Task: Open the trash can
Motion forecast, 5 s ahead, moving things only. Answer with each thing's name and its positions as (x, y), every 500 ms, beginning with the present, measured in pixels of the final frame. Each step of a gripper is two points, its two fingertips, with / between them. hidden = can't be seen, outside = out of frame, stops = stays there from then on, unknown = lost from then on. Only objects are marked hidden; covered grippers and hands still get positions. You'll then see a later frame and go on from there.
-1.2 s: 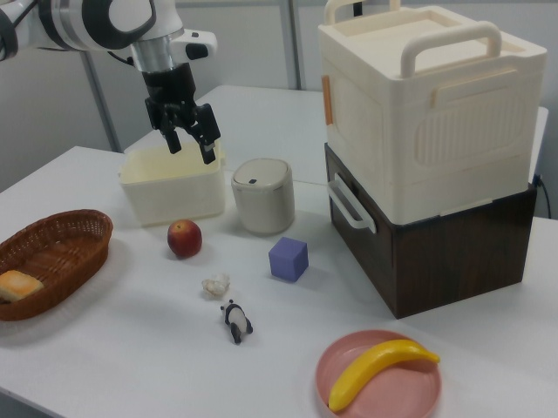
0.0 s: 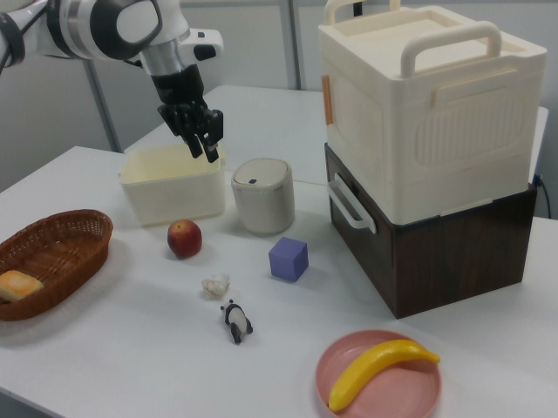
gripper: (217, 160)/(200, 156) (216, 152)/(216, 152) (241, 145)/(241, 145) (252, 157)/(252, 156) (257, 166)/(257, 166) (258, 170)/(257, 170) (255, 177)/(255, 177) (254, 178)/(254, 178) (256, 176)/(255, 176) (258, 180)/(258, 180) (258, 180)/(258, 180)

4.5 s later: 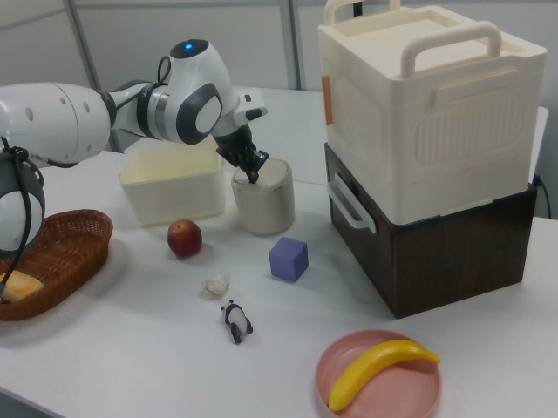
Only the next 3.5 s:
small white trash can: (263, 196) (263, 196) (263, 193) (263, 187) stops
gripper: (258, 180)/(258, 180) (258, 180)/(258, 180) (258, 180)/(258, 180) (249, 146)/(248, 146) (190, 140)/(184, 139) (201, 161)/(167, 154) stops

